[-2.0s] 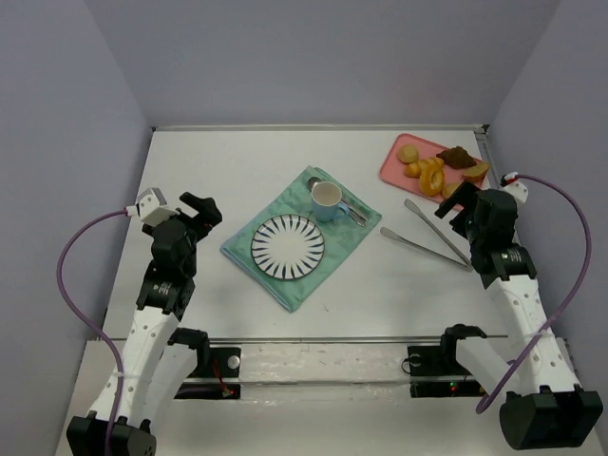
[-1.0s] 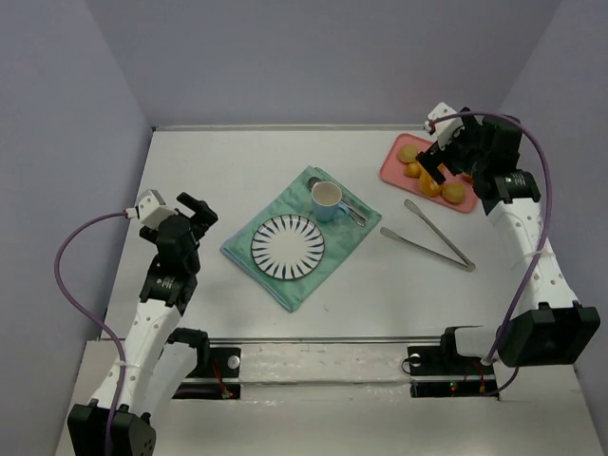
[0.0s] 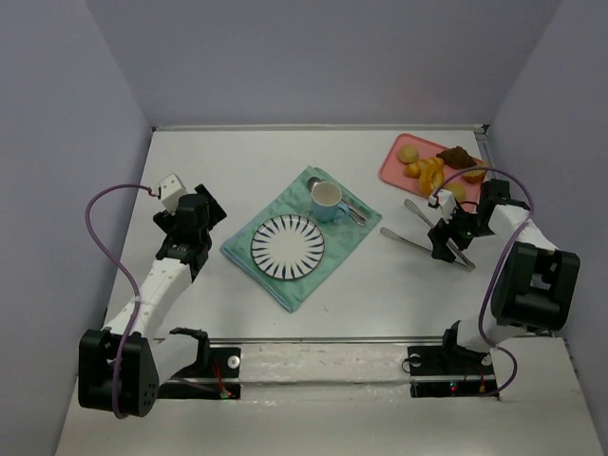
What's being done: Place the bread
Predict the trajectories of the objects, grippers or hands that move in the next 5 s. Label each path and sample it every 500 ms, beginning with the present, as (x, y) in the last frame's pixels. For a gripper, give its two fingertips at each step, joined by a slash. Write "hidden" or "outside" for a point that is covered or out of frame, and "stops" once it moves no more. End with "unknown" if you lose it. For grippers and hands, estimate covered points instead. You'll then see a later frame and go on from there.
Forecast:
metal tongs: (430, 238) (430, 238) (430, 238) (429, 233) (427, 211) (432, 167) (465, 83) (454, 147) (444, 186) (429, 194) (430, 187)
robot's left gripper: (184, 222)/(211, 205) (180, 222)/(207, 203) (180, 221)/(207, 203) (180, 219)/(207, 200) (178, 220)/(206, 201) (174, 216)/(201, 195) (170, 212)/(197, 192) (179, 213)/(206, 196) stops
robot's right gripper: (432, 255)/(446, 234) (437, 262)/(450, 241) (437, 259)/(448, 241) (437, 254)/(444, 235) (439, 250)/(441, 244) (439, 175)/(442, 171) (454, 107)/(457, 106) (438, 177)/(449, 182) (436, 192)/(451, 198) (425, 200)/(441, 204) (424, 191)/(439, 195)

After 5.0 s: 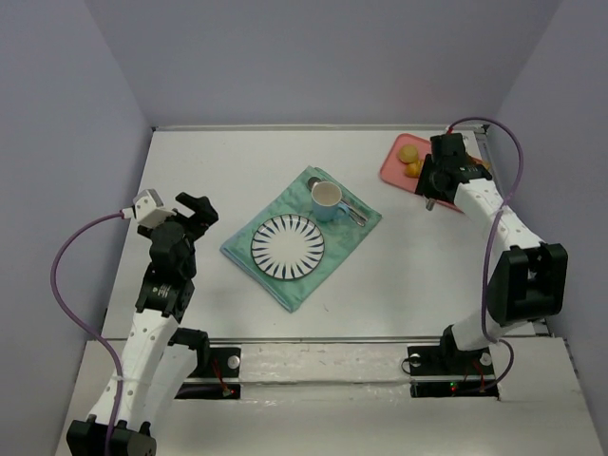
metal tongs: (430, 187) (429, 186) (324, 192) (303, 246) (305, 254) (299, 237) (394, 180) (457, 200) (460, 204) (459, 204) (429, 194)
orange bagel: (431, 180) (431, 179) (293, 166) (273, 229) (278, 241) stops
small round bun: hidden hidden (459, 194) (459, 194) (459, 194) (459, 194) (459, 194) (459, 194) hidden hidden (421, 172)
robot's right gripper: (424, 191)/(439, 195) (425, 192)/(433, 194) (339, 192)/(346, 186) (305, 249)/(310, 242) (306, 261)/(315, 247) (305, 253)/(314, 242) (418, 180)/(431, 181) (458, 202)/(473, 209) (454, 208)/(471, 215) (455, 210)/(463, 213) (413, 183)/(421, 182)

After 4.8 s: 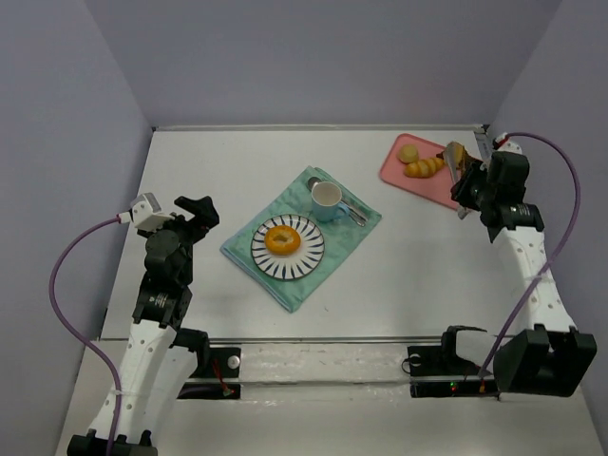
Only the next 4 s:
metal tongs: (458, 179) (374, 224) (332, 256) (337, 262) (362, 240) (429, 218) (435, 239) (425, 243) (415, 246)
small round bun: (457, 154) (353, 206) (303, 243) (308, 255) stops
robot's right gripper: (451, 188)/(460, 191) (338, 232)/(344, 227) (344, 272)/(352, 266) (339, 278)/(352, 269) (345, 255)/(359, 245) (418, 223)/(435, 229) (430, 244)/(446, 251) (408, 247)/(438, 261) (426, 214)/(456, 232)

